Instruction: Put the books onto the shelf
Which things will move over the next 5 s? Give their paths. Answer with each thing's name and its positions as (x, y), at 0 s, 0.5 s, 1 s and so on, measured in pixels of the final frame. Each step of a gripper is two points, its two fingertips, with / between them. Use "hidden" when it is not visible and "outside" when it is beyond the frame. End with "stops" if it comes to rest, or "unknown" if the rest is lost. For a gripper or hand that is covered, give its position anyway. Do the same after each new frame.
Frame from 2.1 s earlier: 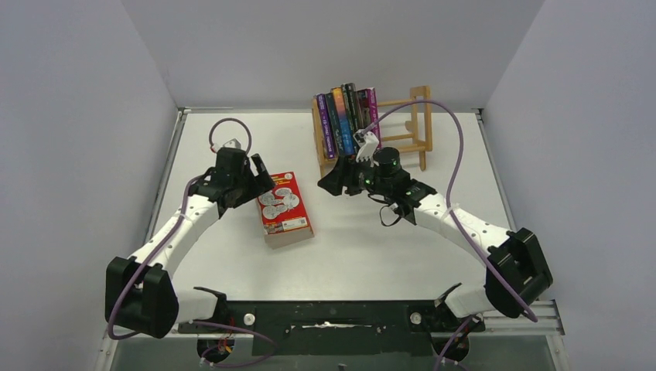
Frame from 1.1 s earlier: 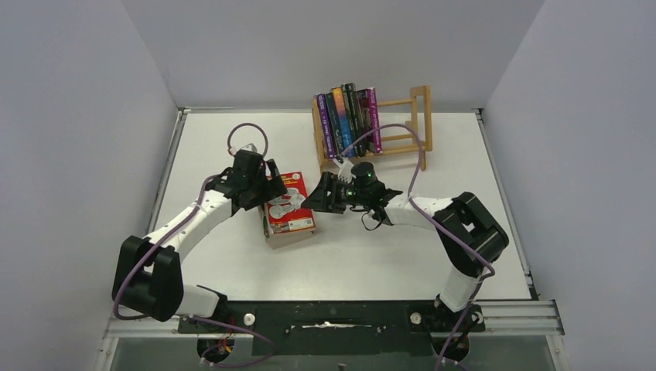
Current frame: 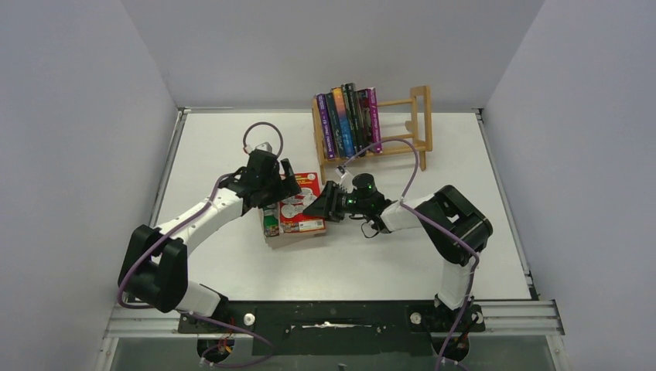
red paperback book: (301, 203) (312, 197) (353, 107) (393, 95) (396, 99) (388, 108) (381, 117) stops
robot's left gripper: (280, 198)/(301, 190) (284, 191)/(306, 184) (247, 170)/(269, 160) (252, 180)/(274, 170) (254, 181)/(276, 171) (255, 182)/(276, 172) (254, 183)/(276, 172) (254, 184)/(276, 174) (250, 194)/(272, 183) (253, 203)/(274, 192) (259, 204)/(280, 194)
robot's right gripper: (303, 215)/(308, 217) (313, 209)/(315, 209) (353, 123)/(357, 122) (402, 106)/(406, 106) (398, 120)/(402, 119) (385, 130)/(388, 130) (377, 130)/(382, 129) (371, 114)/(383, 111) (331, 147)/(347, 142) (309, 194)/(321, 193) (301, 207)/(313, 208)

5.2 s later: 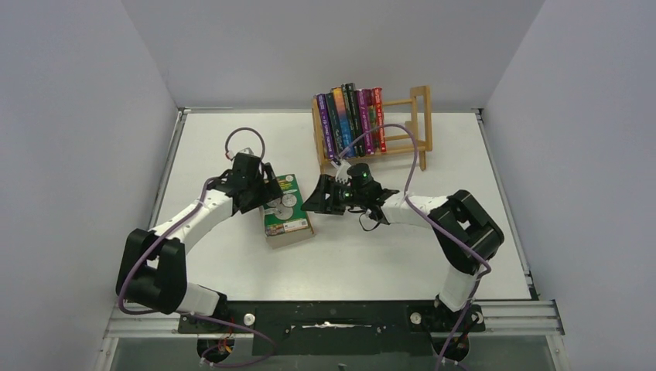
dark green paperback book: (283, 206) (292, 204) (300, 206) (304, 208) (310, 207) (315, 206) (325, 194) (360, 128) (407, 90) (400, 105) (393, 118)
robot's left gripper: (261, 203)/(282, 194) (270, 199)/(292, 191) (278, 198)/(300, 190) (283, 198)/(304, 190) (291, 200)/(312, 192) (300, 200)/(321, 193) (294, 194)/(316, 187) (263, 178)/(284, 167) (268, 188)/(288, 178) stops
robot's right gripper: (301, 210)/(312, 212) (301, 215)/(312, 218) (302, 216)/(313, 218) (305, 217)/(317, 220) (310, 217)/(322, 220) (308, 211)/(319, 214) (317, 209)/(321, 210) (360, 123)/(365, 122) (410, 102)/(416, 101) (405, 116)/(410, 115) (391, 121)/(396, 120)

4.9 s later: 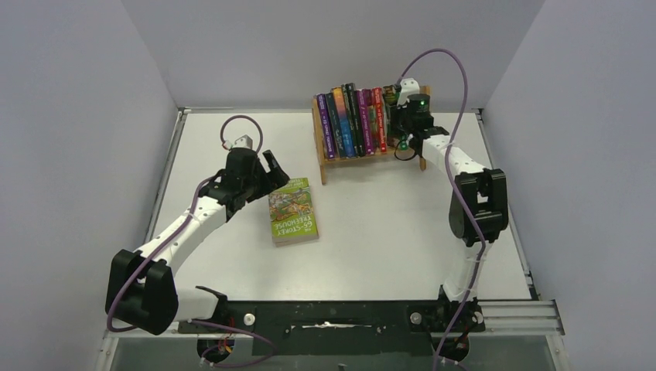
lime green paperback book: (292, 209) (292, 209) (292, 209) (292, 209) (292, 209) (294, 209) (298, 210) (306, 211) (312, 212) (317, 213) (319, 211)
robot's left gripper: (268, 188)/(288, 178) (267, 189)/(287, 179) (267, 191)/(287, 181) (267, 193)/(287, 183) (268, 202)/(288, 191) (270, 202)/(290, 192) (282, 202)/(303, 194) (287, 201)/(308, 193) (296, 202)/(317, 194) (303, 201)/(324, 194) (304, 201)/(324, 193)
robot's right gripper: (393, 121)/(397, 120) (383, 119)/(388, 118) (373, 116)/(385, 114) (345, 120)/(365, 115) (322, 200)/(337, 197) (313, 213)/(326, 214) (308, 215)/(321, 218) (310, 216)/(323, 218) (314, 219)/(327, 223) (318, 221)/(330, 225) (320, 215)/(332, 219)

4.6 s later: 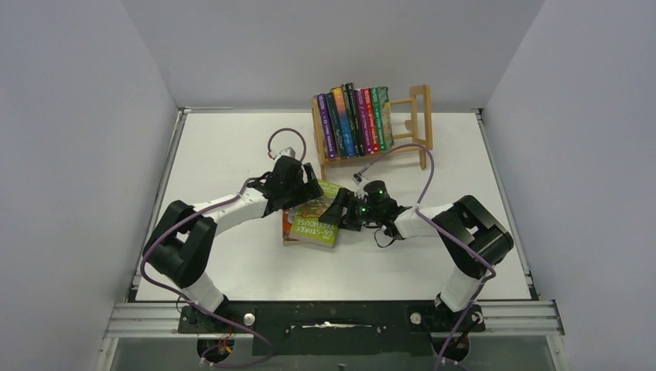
lime green paperback book: (319, 213) (319, 211) (319, 210) (320, 212) (345, 173) (391, 94) (406, 107) (405, 114) (398, 117) (395, 118) (392, 118)
robot's left gripper: (304, 201)/(324, 193) (304, 201)/(324, 193) (305, 206)/(325, 199) (307, 208)/(327, 201) (288, 190)/(309, 182) (280, 183)/(301, 175) (275, 181)/(297, 173) (276, 184)/(298, 176) (275, 193)/(297, 185) stops
robot's right gripper: (319, 221)/(331, 225) (320, 213)/(332, 217) (320, 210)/(330, 213) (324, 215)/(329, 217) (329, 198)/(333, 199) (389, 101)/(395, 101) (408, 112)/(414, 112) (400, 119)/(406, 119) (393, 118)/(398, 118) (382, 118)/(395, 117) (376, 107)/(397, 106)

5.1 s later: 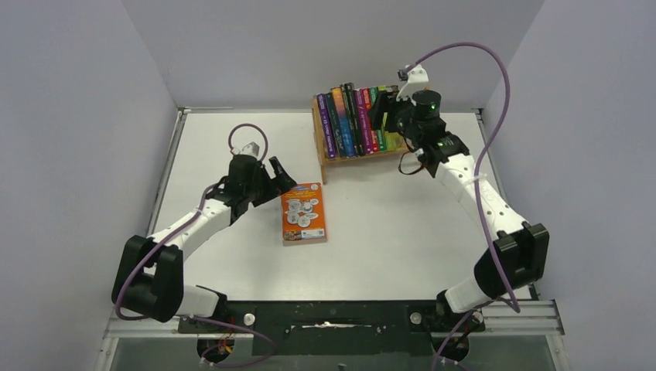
orange paperback book: (303, 213) (303, 213) (303, 213) (303, 213) (305, 213) (307, 212) (308, 211) (309, 210) (307, 209) (307, 199) (309, 183)
robot's left gripper: (276, 193)/(296, 184) (275, 205)/(295, 195) (276, 212)/(296, 202) (282, 211)/(299, 203) (285, 211)/(301, 204) (286, 207)/(302, 200) (291, 205)/(305, 198) (301, 204)/(314, 197) (305, 210)/(306, 210) (301, 200)/(302, 200) (307, 181)/(307, 180)
robot's right gripper: (367, 113)/(387, 110) (333, 194)/(347, 192) (318, 208)/(330, 209) (317, 209)/(328, 210) (317, 214)/(329, 216) (313, 213)/(324, 214) (313, 212)/(324, 214) (313, 212)/(324, 214) (313, 212)/(324, 214) (319, 205)/(332, 206) (323, 195)/(333, 195)

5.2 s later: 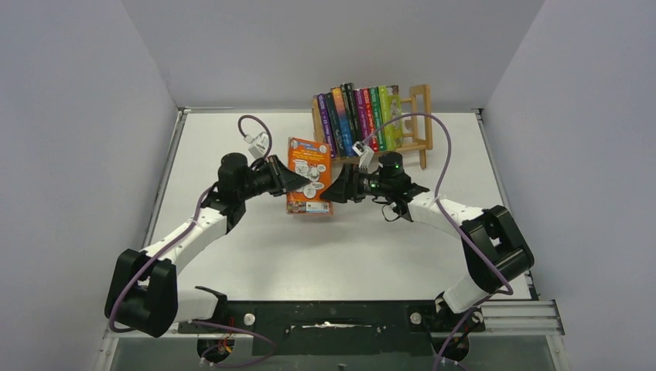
orange paperback book: (310, 176) (311, 172) (314, 172) (352, 128) (401, 73) (405, 89) (404, 103) (402, 113) stops
robot's left gripper: (309, 180)/(309, 180) (311, 176)/(311, 176) (300, 167)/(311, 165) (255, 155)/(276, 149) (263, 167)/(282, 161) (267, 170)/(285, 164) stops
robot's right gripper: (319, 198)/(329, 196) (317, 197)/(319, 196) (318, 200)/(320, 199) (342, 158)/(347, 156) (402, 93)/(409, 92) (413, 110)/(419, 109) (401, 119)/(407, 117) (393, 126)/(398, 125) (401, 132)/(406, 131) stops

